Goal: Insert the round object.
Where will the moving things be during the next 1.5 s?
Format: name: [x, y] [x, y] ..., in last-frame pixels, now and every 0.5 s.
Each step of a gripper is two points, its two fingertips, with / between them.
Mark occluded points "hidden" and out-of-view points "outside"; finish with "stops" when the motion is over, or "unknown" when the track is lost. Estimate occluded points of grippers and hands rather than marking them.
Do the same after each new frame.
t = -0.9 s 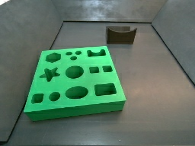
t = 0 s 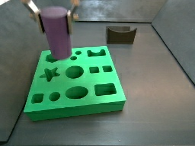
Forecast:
purple cylinder: [57, 33] [66, 51] [70, 56] [75, 62]
robot gripper: [43, 33]/[70, 33] [53, 51]/[77, 52] [57, 56]/[80, 57] [64, 62]/[86, 62]

